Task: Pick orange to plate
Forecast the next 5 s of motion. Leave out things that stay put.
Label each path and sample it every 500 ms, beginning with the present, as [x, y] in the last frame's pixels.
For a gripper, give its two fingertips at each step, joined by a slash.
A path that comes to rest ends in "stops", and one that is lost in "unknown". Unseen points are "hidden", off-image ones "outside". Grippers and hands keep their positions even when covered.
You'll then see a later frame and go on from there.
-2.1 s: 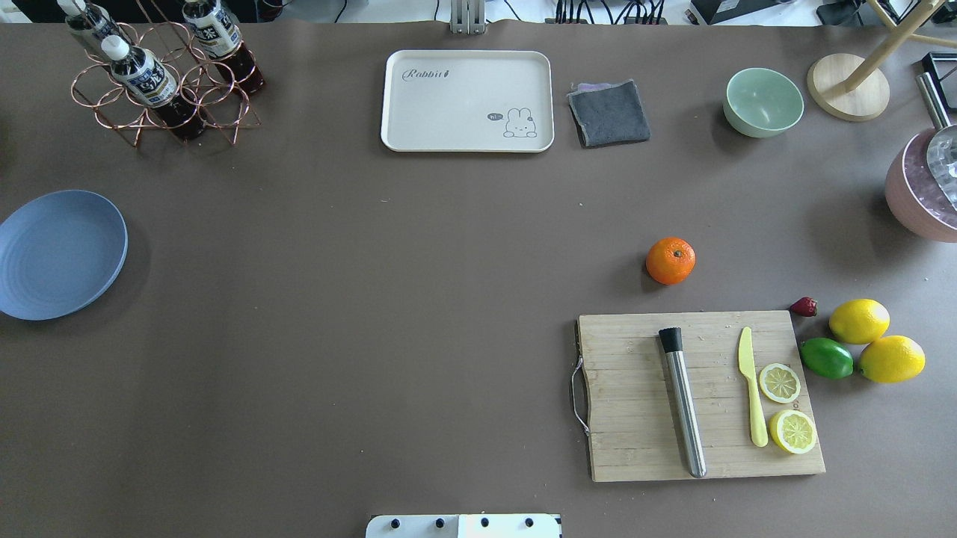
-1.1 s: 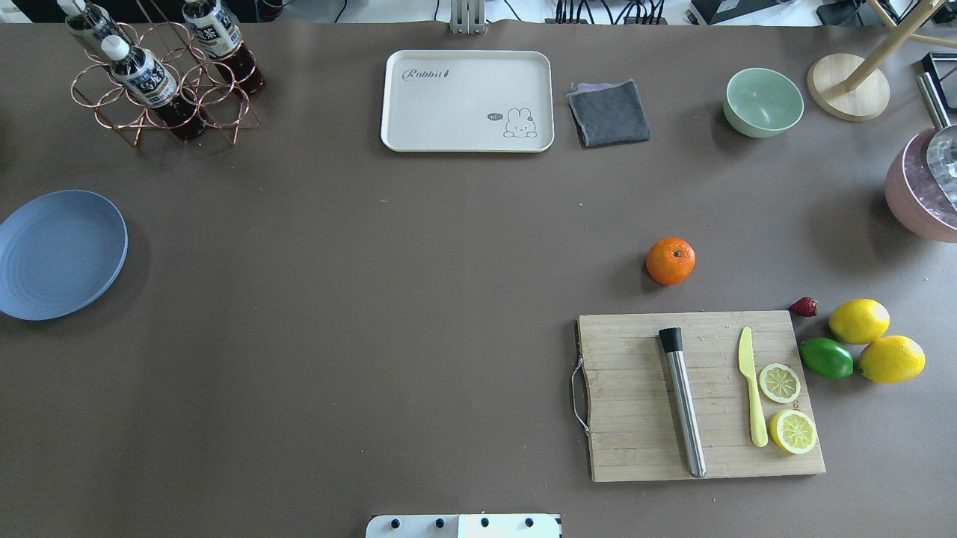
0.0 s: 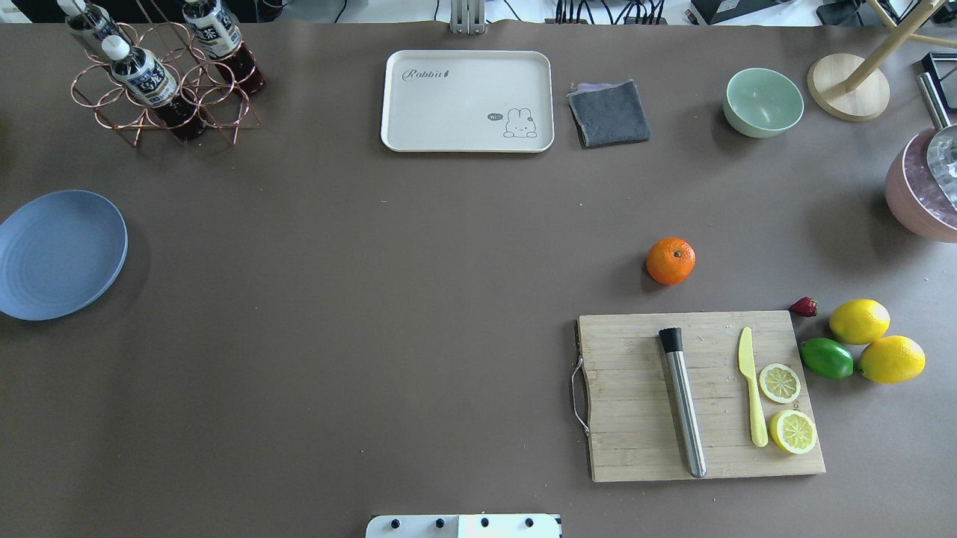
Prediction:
blue plate: [57, 254] [57, 254] [57, 254] [57, 254] [62, 255] [111, 240] [228, 239] [353, 272] [429, 311] [473, 334] [475, 337]
robot's left gripper: outside outside outside outside/[17, 258] outside/[19, 259] [33, 236]/[35, 236] [148, 246]/[150, 245] [305, 298]/[307, 297] [389, 348]/[391, 347] [406, 355]/[409, 354] [407, 358]/[410, 357]
robot's right gripper: outside outside outside outside outside outside [903, 234]/[951, 223] [763, 237]/[815, 230] [681, 242]/[733, 238] [646, 260]/[697, 255] [647, 266]/[695, 260]

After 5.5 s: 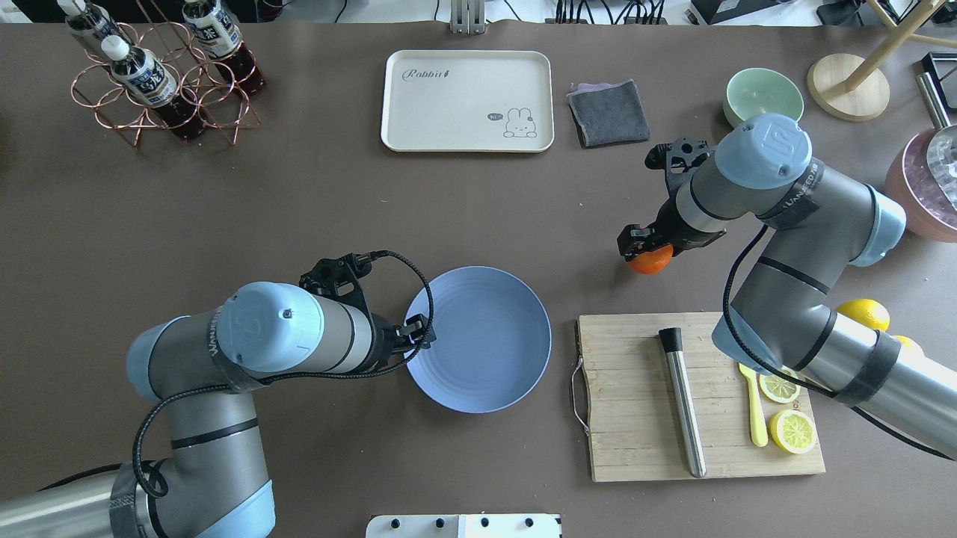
orange: [649, 253] [568, 269] [490, 338] [484, 345] [478, 353] [479, 349] [481, 344] stops
robot's left gripper: [385, 355]/[422, 340] [289, 314]/[343, 298] [215, 283]/[271, 275] [203, 277]/[259, 268] [197, 278]/[253, 269] [197, 280]/[253, 270] [202, 279]/[258, 270] [181, 273]/[237, 267] [40, 252]/[97, 255] outside outside
robot's right gripper: [623, 254]/[662, 250] [541, 268]/[584, 267] [463, 342]/[508, 340] [450, 366]/[495, 364] [449, 363]/[494, 361] [454, 351]/[498, 349] [452, 342]/[508, 340] [499, 282]/[559, 281] [686, 210]/[743, 201] [899, 224]/[951, 210] outside

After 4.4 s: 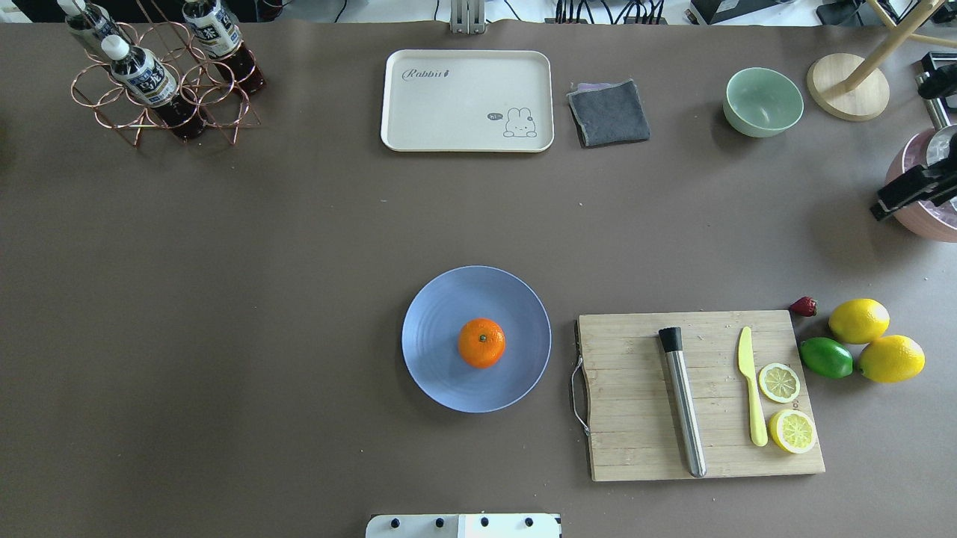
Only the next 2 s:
robot's right gripper: [870, 217]/[923, 204] outside outside stops

